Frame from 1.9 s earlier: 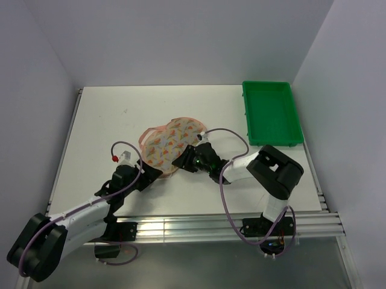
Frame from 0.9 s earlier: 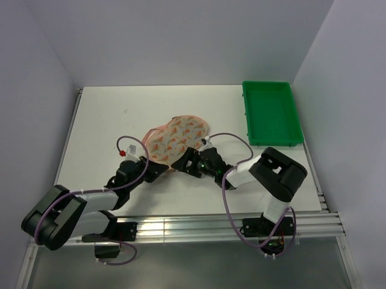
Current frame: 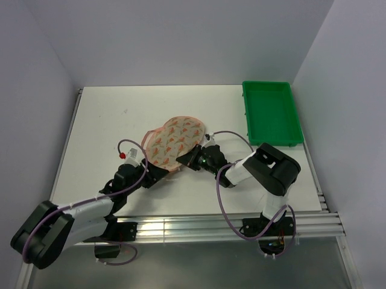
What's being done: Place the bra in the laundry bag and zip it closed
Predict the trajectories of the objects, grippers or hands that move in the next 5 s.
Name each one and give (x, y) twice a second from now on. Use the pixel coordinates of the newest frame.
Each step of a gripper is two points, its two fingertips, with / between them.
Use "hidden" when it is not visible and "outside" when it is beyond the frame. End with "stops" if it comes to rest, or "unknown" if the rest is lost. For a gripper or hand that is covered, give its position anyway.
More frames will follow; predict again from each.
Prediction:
robot's left gripper: (163, 175)/(168, 171) (177, 176)/(179, 176) (178, 176)/(184, 175) (175, 172)/(181, 171) (177, 172)/(177, 172) (177, 174)/(177, 174) (167, 180)/(167, 180) (166, 182)/(166, 182) (185, 176)/(185, 176) (185, 177)/(185, 177) (172, 175)/(172, 175)
robot's right gripper: (177, 159)/(177, 159) (176, 161)/(176, 161) (176, 161)/(176, 161) (176, 161)/(176, 161) (177, 163)/(177, 163) (177, 164)/(177, 164) (183, 162)/(183, 162) (180, 153)/(193, 156) (183, 167)/(193, 173) (187, 166)/(187, 166) (192, 157)/(192, 157)

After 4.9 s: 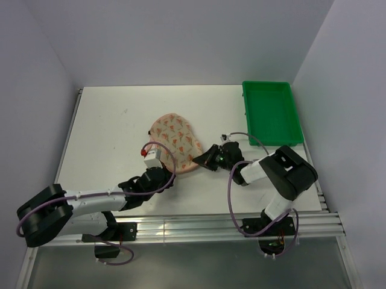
floral mesh laundry bag: (175, 144) (172, 145) (168, 146) (168, 147) (168, 148) (168, 148) (168, 148) (168, 148) (168, 149) (166, 150) (158, 140)
black bra: (169, 146) (165, 148) (162, 151) (163, 154) (161, 154) (160, 155) (160, 155) (160, 155) (160, 155) (156, 152) (152, 138)
robot's left gripper: (174, 175)/(174, 175) (180, 172)/(180, 172) (176, 170)/(190, 171) (142, 152)/(153, 148) (130, 166)/(135, 161) (130, 173)/(135, 166) (134, 177)/(139, 170) (138, 178)/(145, 169) (144, 172)/(148, 168) (143, 151)/(143, 151) (142, 124)/(142, 124)
robot's right gripper: (194, 159)/(194, 159) (184, 159)/(194, 165) (181, 158)/(191, 165) (188, 171)/(201, 170) (153, 148)/(158, 145) (152, 160)/(157, 155) (155, 159)/(159, 155) (158, 157)/(158, 157) (156, 155)/(156, 155) (160, 146)/(160, 146) (168, 130)/(168, 130)

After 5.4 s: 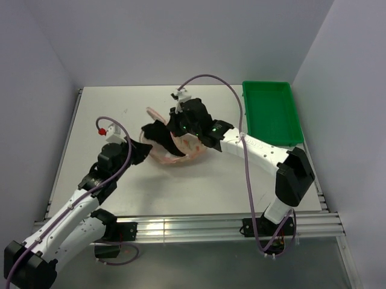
floral mesh laundry bag: (173, 141) (165, 153) (165, 154) (165, 154) (165, 154) (165, 154) (162, 156) (162, 156) (162, 155) (163, 153) (165, 152)
black bra: (163, 138) (159, 155) (159, 156) (159, 156) (159, 157) (159, 157) (156, 159) (156, 159) (156, 158) (158, 156) (159, 155)
robot's left gripper: (151, 146)/(151, 146) (146, 169)/(149, 168) (151, 161)/(156, 160) (187, 172)/(189, 172) (192, 174)/(198, 175) (191, 172)/(195, 173) (192, 175)/(198, 176) (192, 177)/(199, 178) (188, 176)/(196, 176) (188, 174)/(190, 174) (185, 174)/(185, 174)
robot's right gripper: (167, 127)/(167, 127) (164, 160)/(178, 152) (197, 168)/(210, 171) (196, 158)/(203, 162) (200, 161)/(200, 161) (198, 162)/(198, 162) (196, 164)/(196, 164) stops

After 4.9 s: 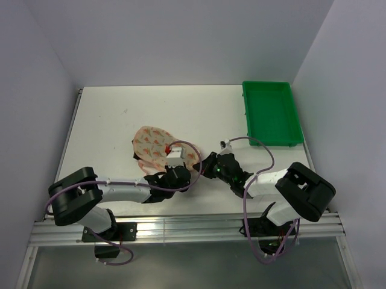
floral mesh laundry bag: (164, 152) (169, 154) (175, 157) (180, 157) (179, 156) (183, 154) (183, 154) (183, 154) (183, 155) (184, 153) (193, 141)
black bra: (159, 155) (163, 156) (168, 160) hidden hidden hidden hidden hidden hidden (166, 155) (178, 135)
robot's left gripper: (187, 173)/(187, 173) (168, 178)/(168, 178) (173, 173)/(173, 173) (183, 171)/(183, 171) (179, 173)/(179, 173) (166, 160)/(182, 161) (121, 141)/(134, 137) (92, 147)/(103, 140) (94, 149)/(105, 142) (133, 157)/(142, 154) (151, 153)/(159, 149)
robot's right gripper: (194, 166)/(194, 166) (201, 154)/(201, 154) (192, 157)/(203, 160) (186, 164)/(195, 170) (190, 163)/(190, 163) (188, 164)/(197, 167) (155, 164)/(163, 160) (145, 168)/(151, 161) (154, 162)/(154, 162) (170, 137)/(170, 137) (183, 125)/(183, 125)

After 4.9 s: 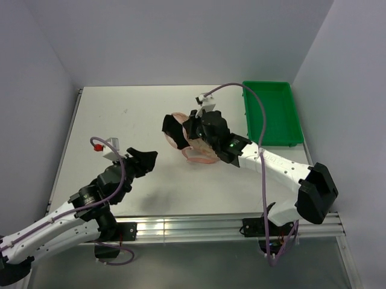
floral mesh laundry bag: (194, 140) (192, 143) (190, 143) (180, 136) (193, 135) (187, 163) (182, 168) stops
black bra: (178, 134) (177, 138) (177, 137) (179, 130) (186, 127) (176, 157) hidden hidden hidden hidden hidden
robot's left gripper: (146, 155)/(156, 151) (156, 146)/(160, 143) (165, 145)/(165, 145) (170, 118)/(170, 118) (177, 129)/(177, 129) (164, 161)/(164, 161) (146, 170)/(156, 165) (166, 187)/(166, 187) (169, 187)/(171, 187) (169, 183)/(173, 182) (171, 188)/(174, 188)
robot's right gripper: (184, 123)/(184, 123) (183, 126)/(183, 126) (183, 127)/(183, 127) (186, 116)/(186, 116) (196, 107)/(196, 107) (173, 154)/(173, 154) (170, 168)/(185, 163) (191, 177)/(195, 177) (184, 174)/(186, 174) (183, 172)/(184, 172) (182, 171)/(183, 171)

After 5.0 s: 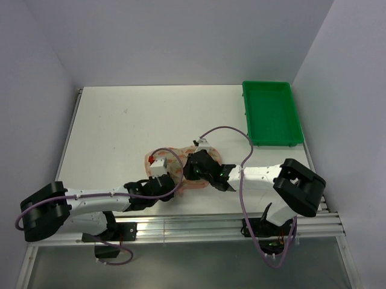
floral mesh laundry bag: (183, 168) (183, 166) (183, 165) (182, 163) (178, 160) (178, 157) (187, 152) (190, 152) (189, 154) stops
robot's left gripper: (171, 188)/(174, 188) (171, 182)/(178, 182) (168, 178)/(169, 178) (166, 172)/(167, 172) (163, 169)/(164, 169) (166, 168)/(166, 168) (158, 173)/(158, 173) (174, 173)/(178, 173) (175, 165)/(182, 165) (172, 161)/(177, 161) (175, 157)/(177, 157)
robot's right gripper: (182, 171)/(183, 171) (180, 171)/(181, 171) (182, 173)/(182, 173) (183, 176)/(188, 175) (174, 175)/(187, 169) (178, 166)/(178, 166) (198, 160)/(198, 160) (194, 161)/(194, 161) (192, 162)/(192, 162) (191, 163)/(191, 163) (189, 165)/(189, 165)

